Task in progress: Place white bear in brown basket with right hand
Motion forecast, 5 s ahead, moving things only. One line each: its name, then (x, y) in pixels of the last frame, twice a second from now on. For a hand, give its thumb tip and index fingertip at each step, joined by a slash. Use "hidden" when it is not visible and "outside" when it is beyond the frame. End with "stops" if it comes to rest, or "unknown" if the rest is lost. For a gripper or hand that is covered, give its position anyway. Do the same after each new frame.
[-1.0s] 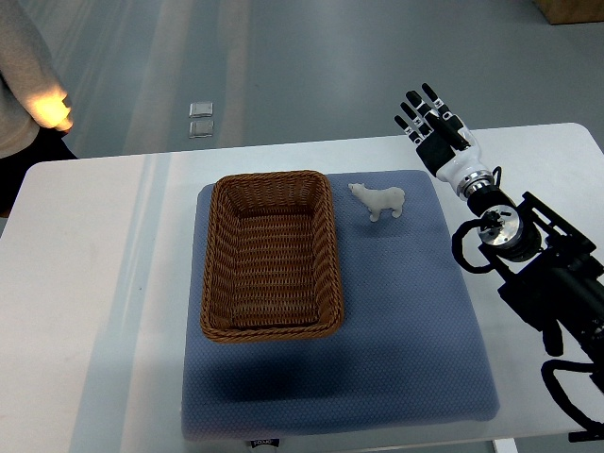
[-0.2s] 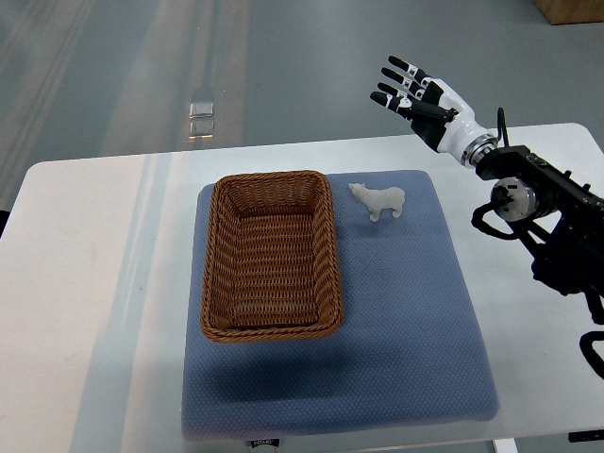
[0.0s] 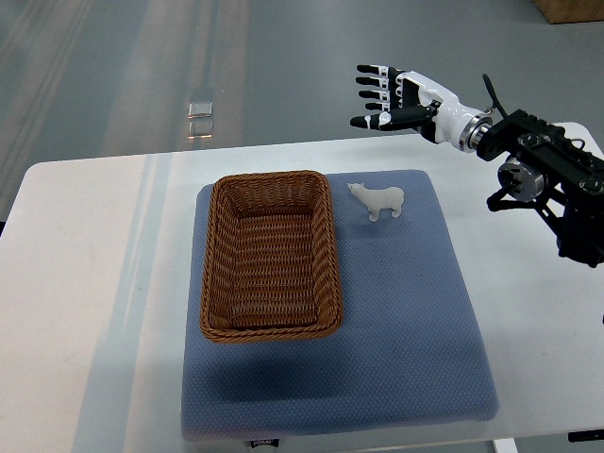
white toy bear: (378, 201) (378, 201) (378, 201) (378, 201) (378, 199) (378, 191) (385, 124) (374, 51) (307, 80) (237, 169) (250, 207)
right robot hand: (353, 122)/(359, 68) (362, 162)/(355, 111) (371, 202)/(351, 154) (378, 215)/(361, 168) (376, 217)/(361, 178) (372, 209)/(360, 187) (377, 145)/(364, 132) (368, 75)/(353, 63) (304, 105)/(288, 94) (234, 193)/(219, 180) (246, 230)/(233, 216)

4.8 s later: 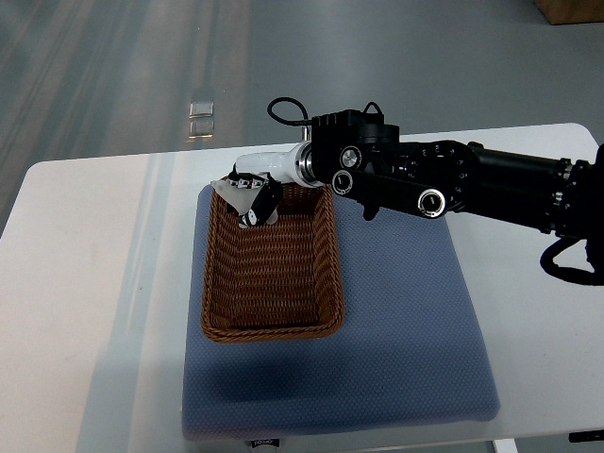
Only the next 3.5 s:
white toy bear: (246, 200) (259, 224) (268, 242) stops
right robot hand: (243, 224)/(229, 210) (253, 245)/(241, 231) (266, 260)/(250, 233) (268, 264)/(244, 222) (238, 197)/(219, 143) (307, 166)/(284, 109) (404, 150)/(374, 90) (462, 140)/(428, 79)

